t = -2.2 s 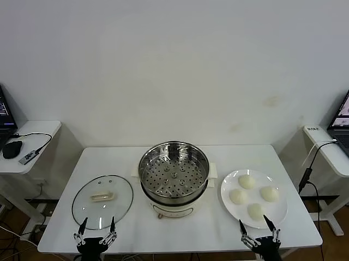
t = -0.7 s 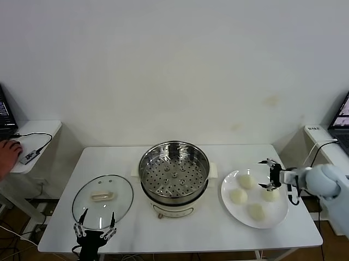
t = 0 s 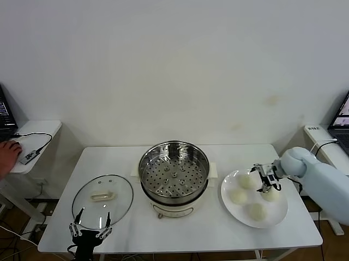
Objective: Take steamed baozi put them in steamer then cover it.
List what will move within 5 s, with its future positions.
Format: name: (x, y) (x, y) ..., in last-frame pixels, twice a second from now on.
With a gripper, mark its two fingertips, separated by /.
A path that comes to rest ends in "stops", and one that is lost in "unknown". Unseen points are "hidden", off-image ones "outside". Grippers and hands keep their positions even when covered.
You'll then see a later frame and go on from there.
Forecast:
white baozi: (247, 182) (247, 182) (247, 179) (250, 167) (231, 145) (198, 136) (186, 147) (174, 158) (172, 160) stops
robot's left gripper: (84, 208)/(110, 211) (82, 207)/(109, 210) (83, 207)/(109, 210) (86, 202)/(112, 206) (83, 200)/(109, 204) (84, 200)/(110, 203) (86, 201)/(113, 203) (86, 201)/(113, 202) (87, 198)/(113, 200) (87, 195)/(114, 198) (90, 195)/(116, 199)
robot's right gripper: (249, 172)/(254, 189) (247, 175)/(251, 188) (248, 174)/(251, 185) (251, 153)/(253, 166) (222, 126)/(226, 140) (181, 136)/(188, 148) (166, 152)/(177, 160) (167, 156)/(181, 163) (170, 145)/(187, 156) (193, 136)/(205, 154) (234, 159)/(242, 179)

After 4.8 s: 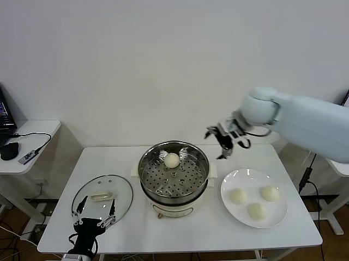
white baozi: (238, 196) (238, 196) (238, 196) (238, 196) (238, 196) (239, 187) (228, 162) (200, 151) (172, 163) (159, 171) (158, 173)
robot's right gripper: (220, 148)/(229, 168) (244, 174)/(251, 194) (245, 185)/(252, 205) (239, 188)/(244, 205) (239, 190)/(242, 203) (241, 178)/(243, 190) (226, 145)/(228, 158) (189, 146)/(191, 160) (166, 160)/(168, 174) (160, 167)/(161, 181) (162, 159)/(165, 179)

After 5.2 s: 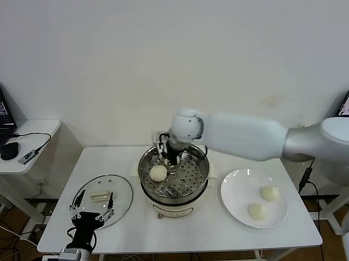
white baozi: (257, 212) (257, 212) (257, 212) (257, 212) (257, 212) (257, 211) (257, 204) (254, 178) (225, 154) (193, 161) (176, 176)
robot's left gripper: (86, 189)/(113, 192) (87, 190)/(114, 193) (90, 193)/(117, 197) (91, 196)/(117, 200) (88, 196)/(114, 200) (88, 197)/(114, 200) (89, 195)/(115, 199) (90, 193)/(116, 197) (87, 193)/(114, 196) (82, 191)/(110, 194) (78, 191)/(106, 193)
robot's right gripper: (169, 153)/(173, 173) (209, 153)/(218, 174) (249, 178)/(259, 199) (261, 200)/(271, 221) (258, 202)/(266, 223) (256, 204)/(262, 220) (256, 197)/(261, 211) (251, 166)/(255, 180) (218, 140)/(222, 154) (183, 157)/(191, 170) (169, 175)/(181, 185)

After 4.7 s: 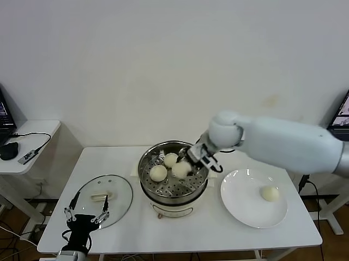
white baozi: (182, 170) (173, 181) (174, 186) (175, 188) stops
white baozi: (270, 194) (270, 194) (270, 194) (270, 194) (270, 194) (270, 194) (270, 194) (270, 194) (269, 193) (269, 192) (266, 187)
robot's right gripper: (175, 168)/(185, 179) (165, 179)/(179, 188) (166, 184)/(181, 191) (166, 178)/(186, 188) (175, 155)/(192, 170) (218, 147)/(226, 168) (253, 166)/(258, 187) (268, 179)/(274, 199) (266, 182)/(271, 200) (267, 185)/(271, 201) (267, 185)/(271, 197)

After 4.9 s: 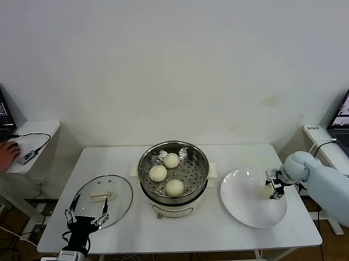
white baozi: (268, 191) (256, 170) (240, 149) (204, 155) (190, 165) (189, 171) stops
robot's left gripper: (81, 194)/(108, 197) (81, 191)/(108, 195) (81, 189)/(108, 192) (80, 190)/(107, 193) (80, 190)/(107, 193) (82, 190)/(109, 193) (84, 190)/(110, 193) (82, 191)/(108, 193) (83, 195)/(109, 197) (82, 194)/(103, 204) (96, 192)/(104, 205)
robot's right gripper: (267, 186)/(270, 198) (265, 172)/(268, 184) (234, 142)/(236, 155) (194, 147)/(196, 161) (189, 162)/(190, 176) (189, 166)/(190, 180) (188, 152)/(189, 172) (189, 135)/(182, 156) (217, 132)/(199, 146) (273, 170)/(250, 174) (296, 187)/(271, 188)

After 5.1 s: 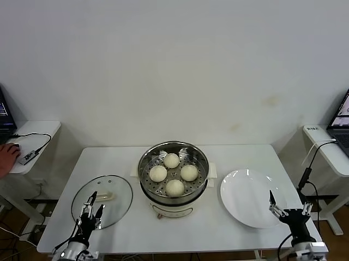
glass lid with cream handle: (103, 202) (103, 202) (103, 202) (103, 202) (99, 201) (85, 189) (95, 167) (130, 162) (156, 166) (171, 170) (173, 170)
robot's left gripper: (97, 191)/(104, 204) (98, 182)/(101, 195) (99, 176)/(102, 189) (101, 179)/(103, 186) (100, 182)/(100, 183) (85, 168)/(86, 169) (91, 144)/(92, 145) (130, 139)/(131, 140) (156, 142)/(156, 143) (171, 146)/(171, 147) (174, 146)/(174, 148)
robot's right gripper: (297, 189)/(272, 190) (298, 194)/(272, 195) (295, 198)/(269, 198) (291, 199)/(266, 199) (288, 197)/(264, 198) (283, 196)/(259, 198) (280, 199)/(255, 202) (279, 201)/(255, 203) (275, 202)/(251, 205) (273, 204)/(249, 207) (270, 204)/(247, 207)

